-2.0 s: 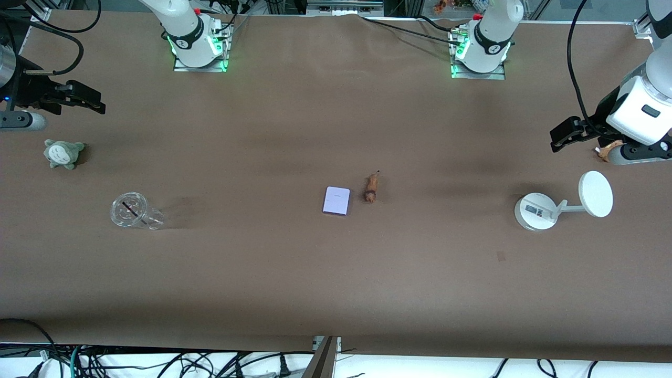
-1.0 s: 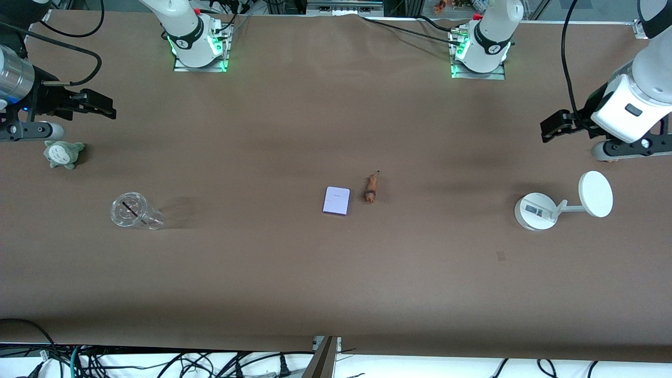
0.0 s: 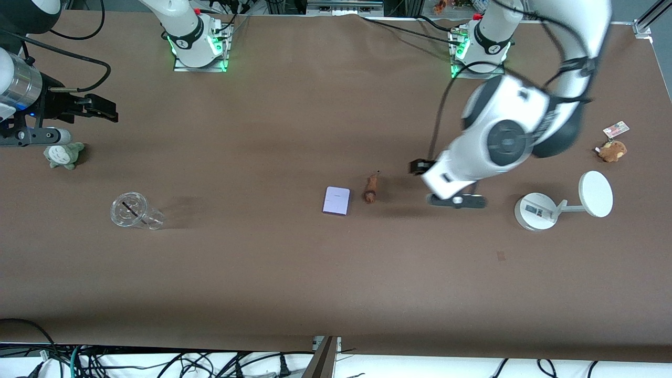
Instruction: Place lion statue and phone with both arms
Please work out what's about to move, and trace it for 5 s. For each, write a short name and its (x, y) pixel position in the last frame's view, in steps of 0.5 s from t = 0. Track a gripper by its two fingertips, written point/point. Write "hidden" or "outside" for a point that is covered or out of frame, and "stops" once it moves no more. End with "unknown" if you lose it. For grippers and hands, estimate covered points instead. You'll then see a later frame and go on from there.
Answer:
brown lion statue: (372, 188) hidden hidden hidden hidden hidden hidden (498, 210) stops
robot's left gripper: (417, 172)/(449, 174) (368, 180)/(398, 183) (358, 187)/(384, 190) (367, 189)/(378, 190) (434, 195)/(446, 197) (495, 209)/(508, 211) (491, 211)/(502, 213) (489, 211)/(513, 215) (507, 209)/(542, 213) (541, 192)/(584, 192) (564, 180)/(610, 179)
robot's right gripper: (75, 119)/(115, 119) (75, 119)/(115, 119) (75, 119)/(115, 119) (75, 120)/(115, 119) (79, 121)/(119, 120) (138, 143)/(175, 144) (223, 176)/(256, 180) (280, 193)/(309, 198) (302, 201)/(329, 206) (320, 206)/(346, 210) (325, 207)/(347, 210)

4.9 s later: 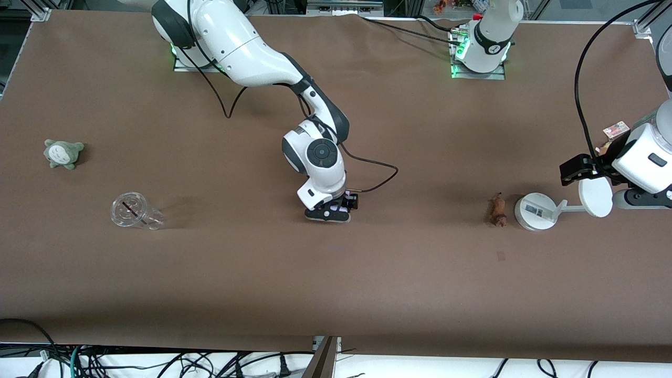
lavender folded phone: (336, 201) (325, 203) (237, 188) (182, 191) (174, 203) (183, 209) (172, 204) (166, 204) (177, 210) (185, 214) (192, 219)
robot's left gripper: (564, 181)/(610, 180) (568, 176)/(614, 175) (573, 165)/(619, 165) (571, 142)/(615, 141) (566, 139)/(610, 138) (561, 139)/(604, 139) (554, 139)/(598, 139) (555, 139)/(599, 139) (552, 138)/(596, 139) (548, 135)/(591, 137) (565, 137)/(608, 136)
robot's right gripper: (324, 207)/(348, 209) (310, 208)/(334, 211) (217, 195)/(247, 195) (159, 197)/(188, 195) (161, 214)/(187, 212) (169, 218)/(195, 215) (159, 214)/(184, 210) (154, 215)/(181, 210) (165, 220)/(191, 216) (179, 227)/(203, 223) (180, 229)/(205, 225)

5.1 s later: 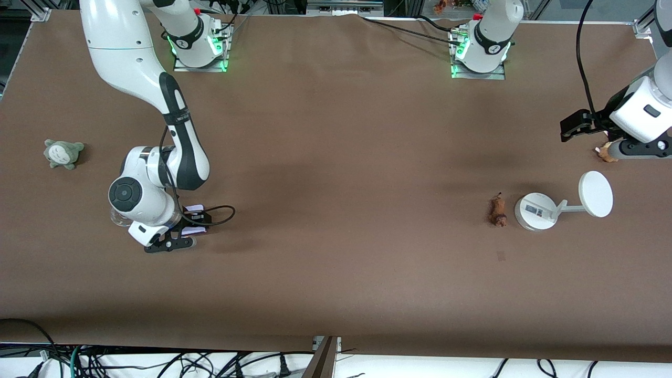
robot's left gripper: (564, 137)/(607, 137) (553, 142)/(595, 142) (561, 140)/(605, 140) (559, 140)/(603, 141) (551, 149)/(595, 150) (563, 138)/(609, 139) (571, 137)/(618, 137) stops
robot's right gripper: (180, 229)/(205, 225) (186, 228)/(209, 224) (187, 227)/(214, 224) (186, 231)/(214, 227) (178, 227)/(207, 223) (161, 215)/(190, 212) (145, 204)/(177, 204) (116, 168)/(151, 170) (77, 134)/(117, 137) stops

